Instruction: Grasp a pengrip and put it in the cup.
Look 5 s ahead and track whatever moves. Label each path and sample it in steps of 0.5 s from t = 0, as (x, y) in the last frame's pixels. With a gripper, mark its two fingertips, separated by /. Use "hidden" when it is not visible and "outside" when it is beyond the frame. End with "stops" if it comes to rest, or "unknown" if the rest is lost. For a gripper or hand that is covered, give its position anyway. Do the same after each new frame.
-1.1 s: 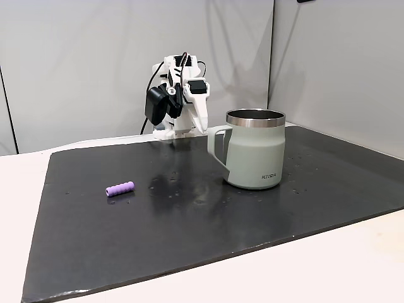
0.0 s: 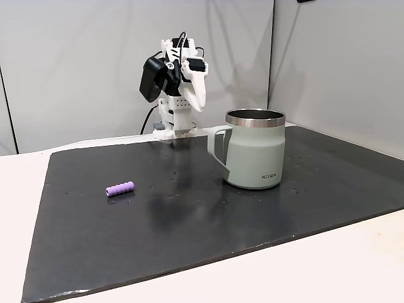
purple pen grip: (120, 189) (120, 189) (120, 189) (120, 189) (120, 189) (120, 189) (120, 189) (120, 189) (120, 189) (115, 188) (123, 153)
white robot gripper: (201, 111)/(199, 112) (185, 79)/(184, 80) (158, 68)/(158, 69) (146, 85)/(146, 86) (131, 111)/(131, 111) (116, 140)/(115, 138) (132, 161)/(128, 160) (126, 179)/(117, 174) (129, 190)/(120, 184) (125, 189)/(120, 185) (133, 154)/(129, 151)

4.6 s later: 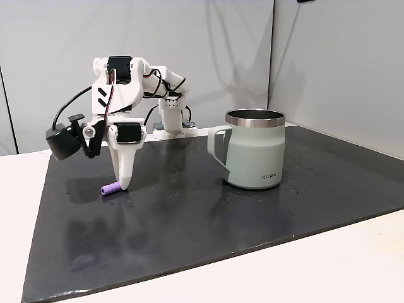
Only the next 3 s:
purple pen grip: (114, 187) (125, 144) (160, 119) (213, 107) (254, 97) hidden hidden
white robot gripper: (124, 189)/(120, 185) (135, 146)/(132, 143) (170, 121)/(166, 118) (221, 108)/(215, 106) (262, 98)/(253, 97) (265, 99)/(249, 102) (267, 101)/(246, 105)

